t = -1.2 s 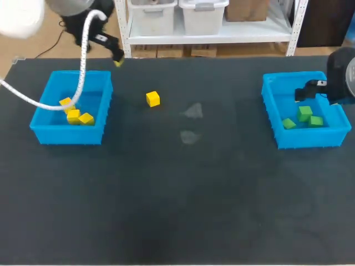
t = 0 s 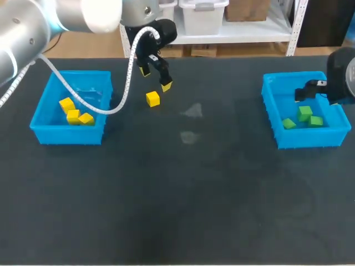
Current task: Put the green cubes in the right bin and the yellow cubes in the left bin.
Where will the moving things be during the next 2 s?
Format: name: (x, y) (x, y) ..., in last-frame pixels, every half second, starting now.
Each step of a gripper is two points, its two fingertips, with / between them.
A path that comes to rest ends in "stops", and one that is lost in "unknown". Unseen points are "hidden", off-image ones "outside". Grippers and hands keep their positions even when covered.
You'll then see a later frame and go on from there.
yellow cube: (153, 99) (153, 99) (153, 99) (154, 97) (157, 87)
robot's left gripper: (147, 76)/(165, 90) (143, 81)/(161, 96) (145, 93)/(162, 109) (148, 100)/(161, 111) (149, 78)/(156, 83)

